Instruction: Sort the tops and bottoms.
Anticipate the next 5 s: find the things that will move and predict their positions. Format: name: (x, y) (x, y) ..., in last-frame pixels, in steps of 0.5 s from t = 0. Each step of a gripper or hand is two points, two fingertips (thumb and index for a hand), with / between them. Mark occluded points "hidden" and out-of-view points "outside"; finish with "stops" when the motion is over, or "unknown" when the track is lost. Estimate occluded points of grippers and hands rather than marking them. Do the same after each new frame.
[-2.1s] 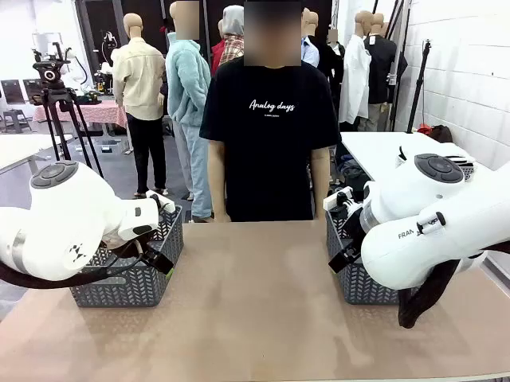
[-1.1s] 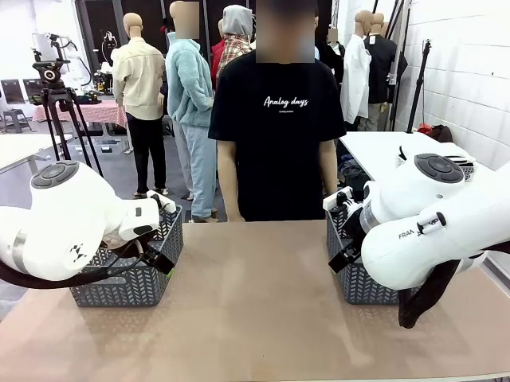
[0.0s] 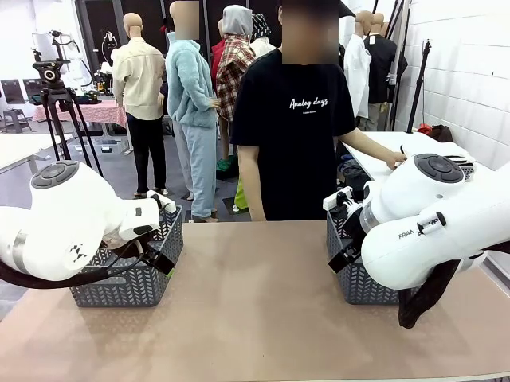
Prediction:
translucent white plastic basket: (436, 168) (397, 165) (353, 163) (282, 169) (233, 167) (233, 189) (250, 252) (239, 223) (230, 144) (338, 141) (426, 159)
light grey folded garment: hidden hidden hidden hidden (228, 171) (231, 183) (253, 240) (251, 237) (252, 246) stops
black folded garment: hidden hidden (352, 158) (278, 161) (226, 155) (243, 195) (252, 261) stops
white garment with black trim: (436, 153) (399, 147) (356, 143) (288, 149) (246, 148) (257, 215) (252, 282) (252, 284) stops
hand on the left: (267, 232)/(262, 242) (307, 188)/(311, 206) (324, 152)/(333, 175) (251, 148)/(251, 165) (215, 138)/(209, 153) (229, 142)/(222, 155) (257, 196)/(250, 206) (235, 166)/(226, 180) (207, 108)/(201, 131) (293, 130)/(303, 158) (284, 199)/(292, 213)
hand on the right: (405, 157)/(401, 168) (389, 141)/(392, 152) (366, 133)/(373, 144) (318, 154)/(320, 167) (288, 128)/(287, 143) (267, 181)/(256, 199) (279, 223)/(271, 240) (281, 209)/(281, 226) (282, 202)/(289, 212) (366, 159)/(378, 164) (400, 148)/(399, 162)
robot's left gripper: (169, 272)/(145, 257) (169, 272)/(145, 257) (169, 272)/(145, 257) (169, 272)/(145, 257) (171, 268)/(147, 252) (157, 233)/(131, 216) (125, 221)/(101, 207) stops
robot's right gripper: (358, 252)/(333, 270) (358, 252)/(333, 270) (358, 252)/(333, 270) (358, 252)/(333, 270) (353, 234)/(327, 250) (365, 192)/(336, 204) (382, 186)/(357, 192) stops

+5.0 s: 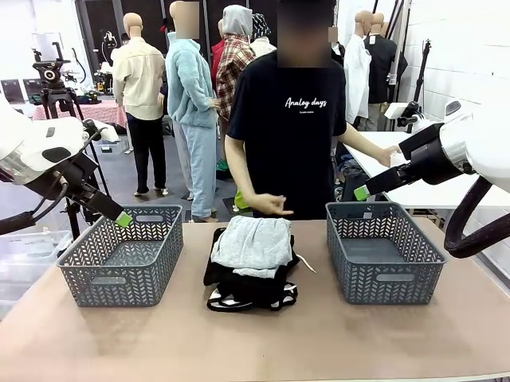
hand on the left: (284, 199)/(292, 213) (256, 213)/(259, 222) (246, 218)/(241, 229) (249, 219)/(242, 230) (247, 220)/(241, 231) (244, 220)/(238, 231) stops
hand on the right: (400, 148)/(399, 162) (383, 160)/(381, 173) (339, 202)/(346, 209) (336, 211)/(343, 219) (329, 214)/(334, 225) (328, 216)/(332, 227) stops
robot's left gripper: (126, 222)/(102, 208) (126, 222)/(102, 208) (126, 222)/(102, 208) (126, 222)/(102, 208) (126, 222)/(102, 208) (126, 222)/(102, 208) (139, 219)/(114, 204) (197, 207)/(172, 191) (217, 211)/(193, 196) (218, 211)/(195, 196) (238, 220)/(217, 204)

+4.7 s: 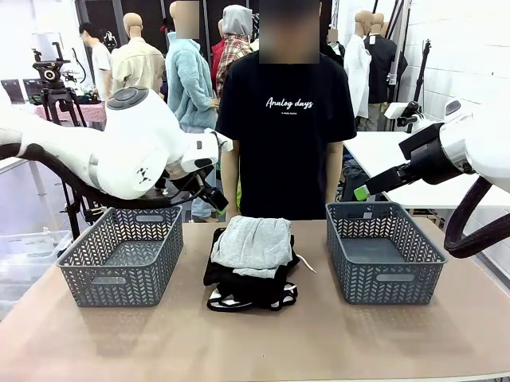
light grey folded garment: (252, 246) (252, 246) (252, 246) (252, 246) (252, 247) (252, 248) (252, 248) (252, 247) (255, 224) (251, 201) (245, 190)
robot's left gripper: (224, 211)/(201, 196) (243, 225)/(222, 209) (258, 226)/(236, 211) (263, 232)/(241, 218) (266, 236)/(244, 224) (262, 237)/(249, 230) (259, 234)/(256, 233) (259, 234)/(256, 233) (262, 202)/(260, 201) (250, 179)/(247, 177) (246, 162)/(243, 160)

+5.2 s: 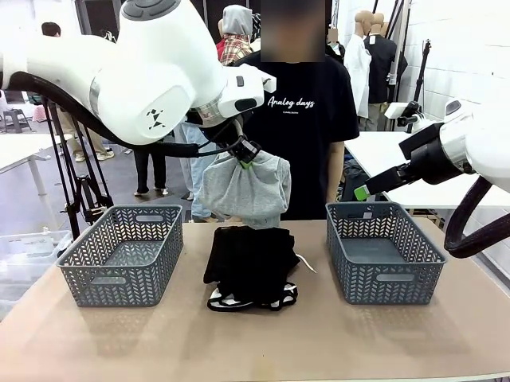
hand on the left: (241, 220)/(236, 232) (240, 220)/(234, 232) (239, 220)/(233, 232) (238, 220)/(233, 232) (238, 220)/(233, 232) (238, 220)/(233, 232) (215, 218)/(204, 224) (148, 181)/(141, 186) (134, 162)/(127, 177) (131, 170)/(134, 188) (131, 171)/(135, 191)

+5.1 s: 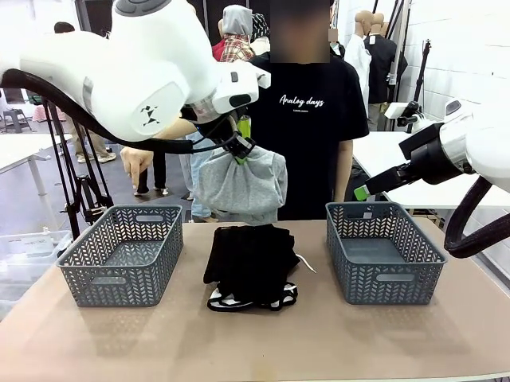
light grey folded garment: (241, 184) (185, 182) (169, 192) (160, 193) (141, 193) (125, 201) (125, 235) (122, 247) (121, 254) stops
hand on the left: (131, 171)/(135, 191) (131, 171)/(135, 191) (132, 171)/(136, 191) (149, 177)/(154, 194) (177, 186)/(185, 198) (210, 199)/(217, 208) (253, 221)/(249, 232) (252, 222)/(246, 232) (251, 222)/(245, 232) (242, 223)/(236, 234) (233, 224)/(227, 235)
hand on the right: (333, 216)/(338, 228) (333, 216)/(338, 228) (334, 217)/(339, 228) (335, 217)/(340, 229) (336, 218)/(341, 229) (336, 218)/(341, 229) (337, 218)/(342, 229) (337, 218)/(341, 229) (335, 218)/(339, 229) (327, 220)/(332, 231) (320, 222)/(325, 233)
robot's left gripper: (239, 157)/(236, 155) (189, 155)/(185, 154) (167, 164)/(164, 163) (155, 161)/(152, 159) (114, 154)/(110, 154) (120, 177)/(117, 177) (122, 207)/(118, 207) (121, 224)/(118, 224) (122, 232)/(117, 232) (131, 217)/(110, 216) (137, 204)/(104, 203)

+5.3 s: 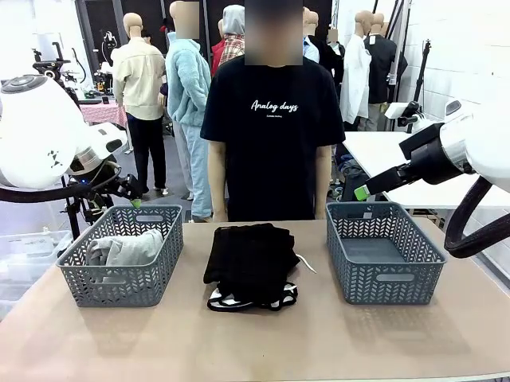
robot's left gripper: (137, 205)/(104, 205) (137, 206)/(104, 205) (137, 206)/(104, 205) (139, 205)/(106, 204) (146, 202)/(117, 185) (112, 200)/(86, 176) (113, 197)/(89, 178) stops
robot's right gripper: (385, 189)/(359, 195) (385, 189)/(359, 195) (385, 189)/(359, 195) (385, 189)/(359, 195) (385, 188)/(359, 195) (385, 188)/(359, 195) (385, 188)/(359, 195) (385, 185)/(358, 190) (331, 176)/(305, 173) (297, 204)/(273, 201) (298, 202)/(274, 199)

